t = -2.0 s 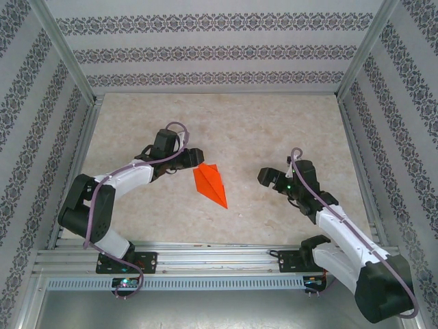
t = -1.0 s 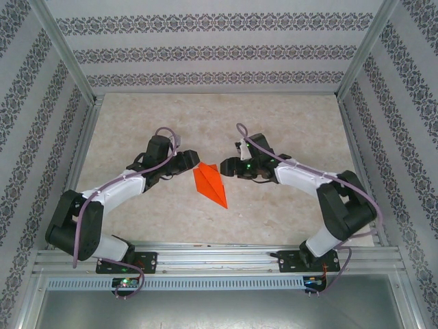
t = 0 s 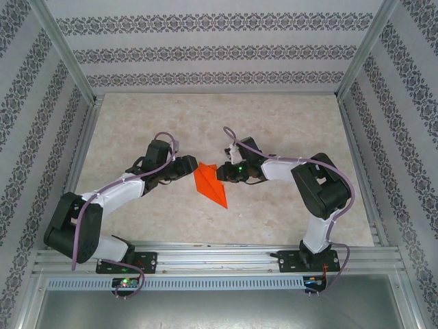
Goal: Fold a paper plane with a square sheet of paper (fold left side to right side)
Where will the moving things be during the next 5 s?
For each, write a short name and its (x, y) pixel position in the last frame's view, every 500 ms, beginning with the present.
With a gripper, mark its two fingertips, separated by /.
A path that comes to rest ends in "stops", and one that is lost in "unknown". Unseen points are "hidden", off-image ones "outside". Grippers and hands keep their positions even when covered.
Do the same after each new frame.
orange folded paper: (211, 183) (218, 156) (219, 145) (220, 134) (221, 126) (222, 124) (222, 124) (222, 124) (223, 133) (225, 149) (226, 166)
robot's left gripper: (189, 168)/(197, 164) (190, 140)/(198, 136) (204, 106)/(209, 104) (214, 113)/(217, 112) (219, 115)/(220, 115) (219, 111)/(219, 111) (219, 110)/(219, 110) (219, 110)/(219, 110) (199, 113)/(204, 112) (151, 114)/(163, 111) (137, 121)/(150, 116)
robot's right gripper: (216, 177)/(219, 178) (224, 150)/(224, 150) (239, 125)/(239, 125) (236, 125)/(236, 125) (232, 128)/(232, 128) (235, 126)/(238, 126) (227, 141)/(234, 141) (223, 134)/(226, 133) (228, 136)/(228, 136) (232, 151)/(232, 151) (231, 169)/(231, 169)

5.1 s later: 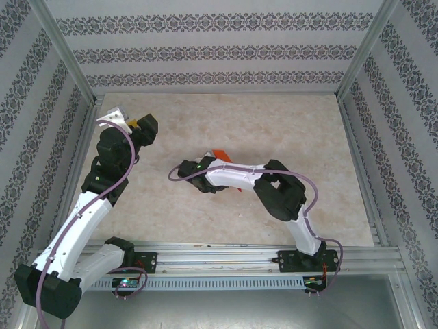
orange folded paper: (227, 169) (227, 173) (227, 173) (227, 173) (227, 173) (225, 176) (225, 184) (226, 189) stops
robot's left gripper: (136, 121)/(150, 116) (148, 121)/(164, 116) (176, 149)/(187, 144) (206, 177)/(216, 172) (214, 171)/(222, 167) (219, 169)/(219, 169) (219, 179)/(219, 179) (221, 182)/(221, 182) (220, 185)/(220, 185) (203, 177)/(211, 178) (212, 191)/(221, 199)
robot's right gripper: (228, 173)/(230, 171) (220, 187)/(233, 179) (237, 177)/(256, 174) (261, 173)/(282, 180) (267, 174)/(283, 183) (267, 176)/(280, 184) (248, 180)/(259, 184) (232, 181)/(238, 183) (232, 176)/(234, 176) (236, 176)/(236, 176) (239, 175)/(239, 175)

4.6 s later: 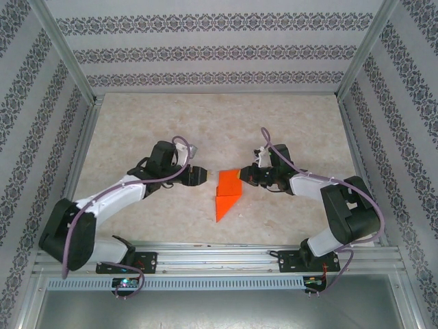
orange folded paper: (228, 191) (229, 191) (230, 191) (231, 191) (231, 191) (233, 191) (235, 191) (238, 189) (237, 186) (236, 183) (237, 182)
robot's left gripper: (199, 173)/(208, 176) (217, 195)/(226, 203) (231, 203)/(239, 214) (229, 201)/(235, 210) (228, 201)/(232, 206) (228, 203)/(228, 203) (230, 205)/(230, 205) (231, 202)/(231, 202) (235, 198)/(235, 198) (236, 194)/(236, 194) (235, 191)/(235, 191)
robot's right gripper: (238, 176)/(238, 176) (240, 175)/(240, 175) (240, 176)/(240, 176) (240, 177)/(240, 177) (240, 177)/(240, 177) (243, 173)/(244, 175) (267, 167)/(271, 171) (272, 171)/(277, 175) (271, 171)/(276, 175) (263, 176)/(267, 181) (246, 180)/(251, 184)

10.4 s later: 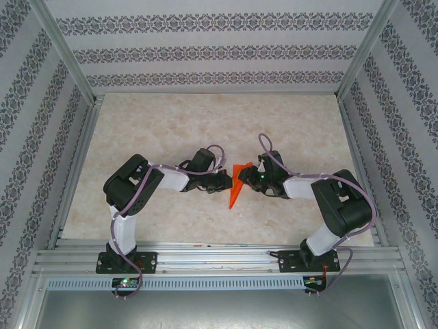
robot's left gripper: (233, 186)/(233, 186) (233, 186)/(233, 186) (233, 186)/(233, 186) (233, 186)/(233, 186) (233, 186)/(233, 186) (233, 186)/(233, 186) (233, 186)/(233, 186) (232, 186)/(233, 186) (227, 183)/(229, 182) (237, 186)/(237, 186) (237, 195)/(237, 194)

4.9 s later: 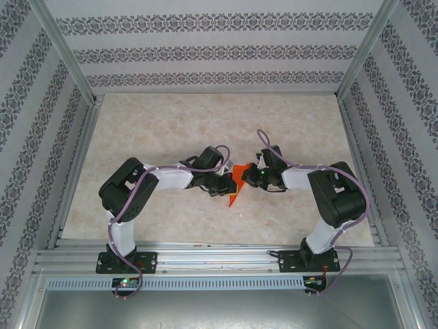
robot's left gripper: (237, 193)/(237, 193) (237, 198)/(237, 198) (236, 201)/(236, 201) (234, 203)/(234, 203) stops
robot's right gripper: (242, 180)/(242, 180) (242, 179)/(242, 179) (240, 177)/(240, 177) (242, 177)/(242, 177) (233, 184)/(233, 184) (230, 187)/(230, 187) (230, 186)/(230, 186) (233, 184)/(233, 184) (239, 178)/(239, 178) (247, 169)/(247, 169) (251, 164)/(251, 164)

